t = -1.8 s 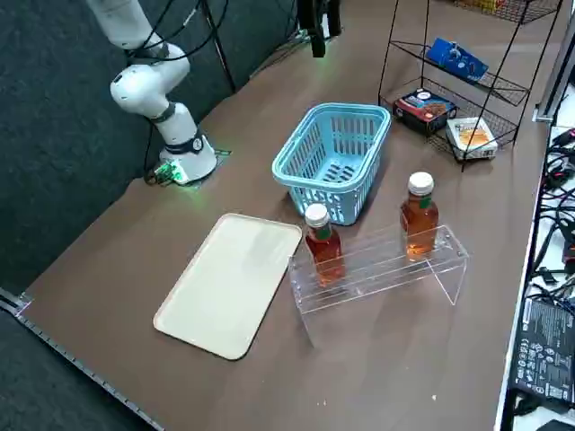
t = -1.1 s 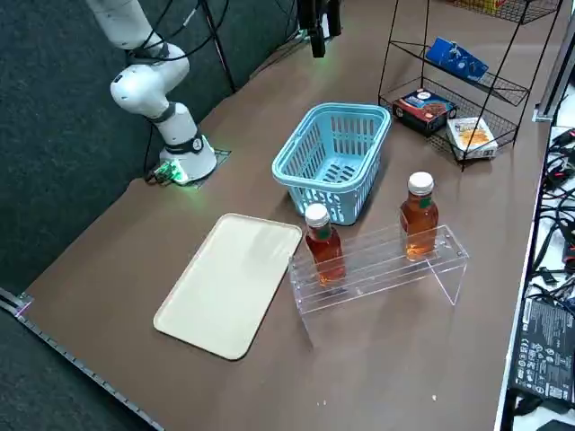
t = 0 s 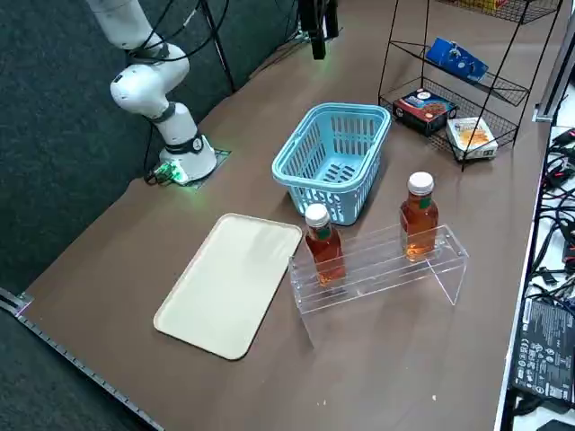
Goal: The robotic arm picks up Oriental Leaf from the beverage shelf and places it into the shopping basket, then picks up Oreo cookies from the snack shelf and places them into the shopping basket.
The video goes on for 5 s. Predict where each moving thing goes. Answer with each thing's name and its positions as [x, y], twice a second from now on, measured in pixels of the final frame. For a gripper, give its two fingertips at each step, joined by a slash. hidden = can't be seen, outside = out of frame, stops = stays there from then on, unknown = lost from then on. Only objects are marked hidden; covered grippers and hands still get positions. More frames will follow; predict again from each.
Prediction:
gripper: [318, 60]/[331, 39] [314, 86]/[323, 63] [306, 135]/[307, 108] [302, 183]/[297, 151] [314, 192]/[306, 161] [323, 212]/[315, 180] [325, 227]/[317, 193] [328, 239]/[319, 206] [323, 249]/[316, 217] [322, 250]/[314, 217] [326, 246]/[317, 214]

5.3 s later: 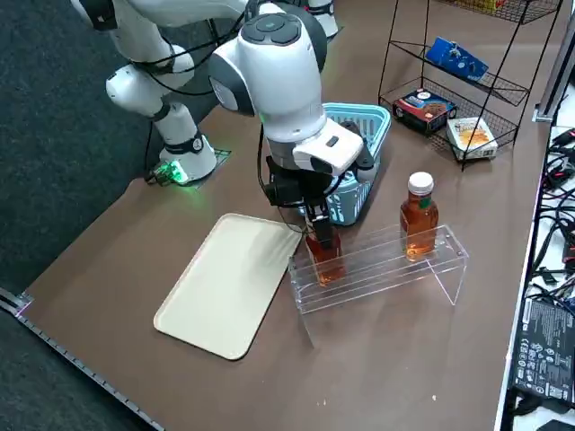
amber tea bottle with white cap: [324, 247] [321, 236] [318, 220] [315, 177] [311, 133] [314, 110] [321, 122] [324, 152] [326, 171] stops
gripper: [325, 245]/[319, 220] [325, 240]/[320, 221] [312, 205]/[308, 186] [291, 141]/[293, 123] [299, 108]/[306, 92] [313, 94]/[322, 81] [319, 115]/[328, 102] [324, 149]/[332, 137] [324, 169]/[332, 157] [323, 171]/[336, 152] [325, 148]/[340, 127]

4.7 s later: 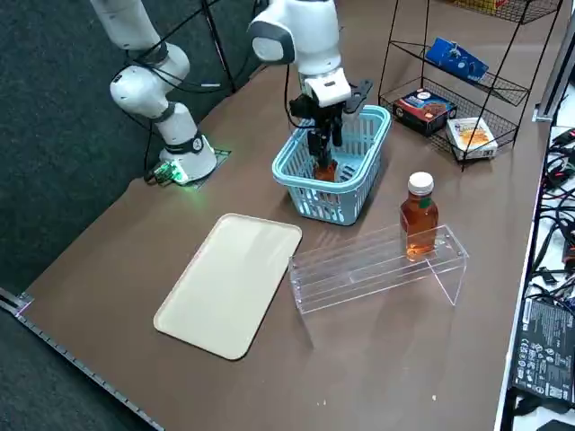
gripper: [324, 167]/[338, 146] [324, 133]/[339, 112] [315, 84]/[332, 64] [325, 71]/[336, 49] [344, 55]/[342, 26] [371, 56]/[355, 29] [391, 58]/[369, 37] [406, 59]/[382, 43] [415, 55]/[392, 42] [422, 57]/[400, 43] [435, 55]/[412, 42]

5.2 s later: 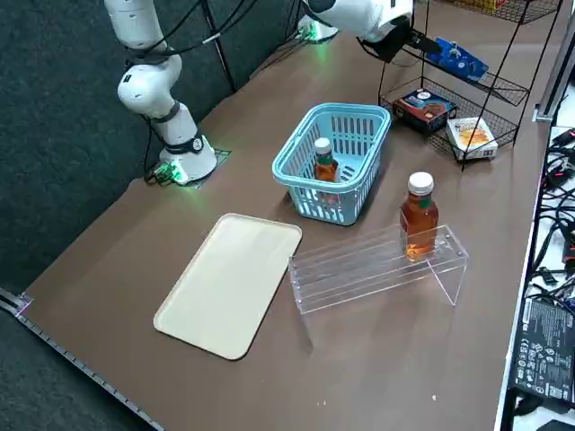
gripper: [438, 52]/[415, 39] [443, 50]/[419, 38] [444, 51]/[421, 39] [446, 53]/[422, 41] [451, 53]/[428, 41] [454, 53]/[431, 42] [454, 60]/[432, 49] [458, 61]/[435, 49] [462, 62]/[438, 50] [461, 60]/[442, 50] [461, 59]/[444, 50]

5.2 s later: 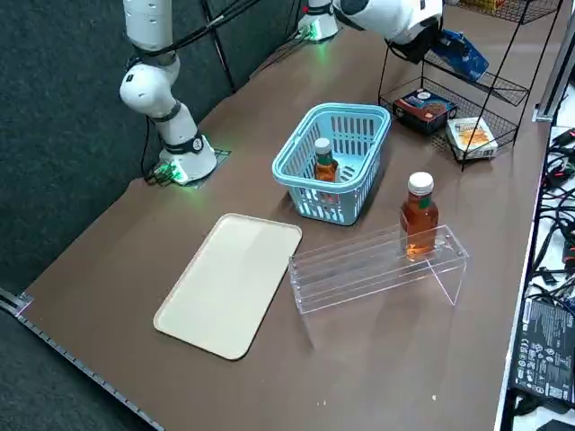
blue Oreo cookie box: [459, 55] [464, 42] [454, 36] [442, 31] [430, 25] [410, 34] [390, 43] [369, 52] [338, 55] [332, 71] [337, 93]
gripper: [466, 52]/[448, 43] [470, 36]/[453, 30] [471, 31]/[454, 25] [450, 28]/[435, 22] [428, 19]/[415, 14] [424, 26]/[412, 21] [409, 36]/[397, 28] [373, 49]/[366, 37] [338, 48]/[340, 36] [327, 52]/[335, 43] [339, 76]/[347, 66]

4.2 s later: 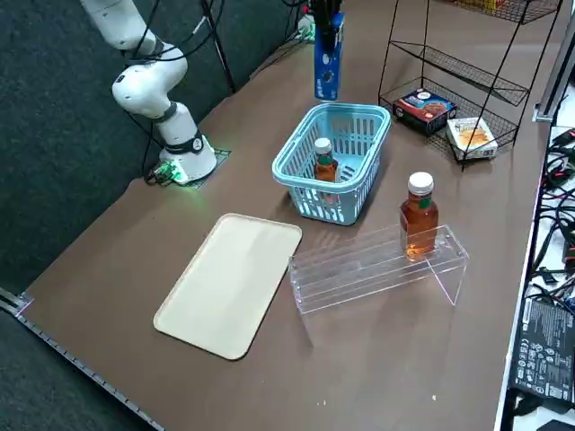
blue Oreo cookie box: [328, 56] [334, 78] [339, 101] [344, 123] [343, 143] [340, 146] [337, 148] [334, 149] stops
gripper: [331, 51]/[336, 39] [331, 58]/[339, 49] [342, 85]/[349, 75] [345, 116]/[352, 106] [345, 139]/[351, 129] [345, 148]/[351, 137] [344, 148]/[355, 130] [349, 130]/[361, 111] [352, 91]/[365, 74] [338, 66]/[354, 49] [326, 64]/[345, 46]

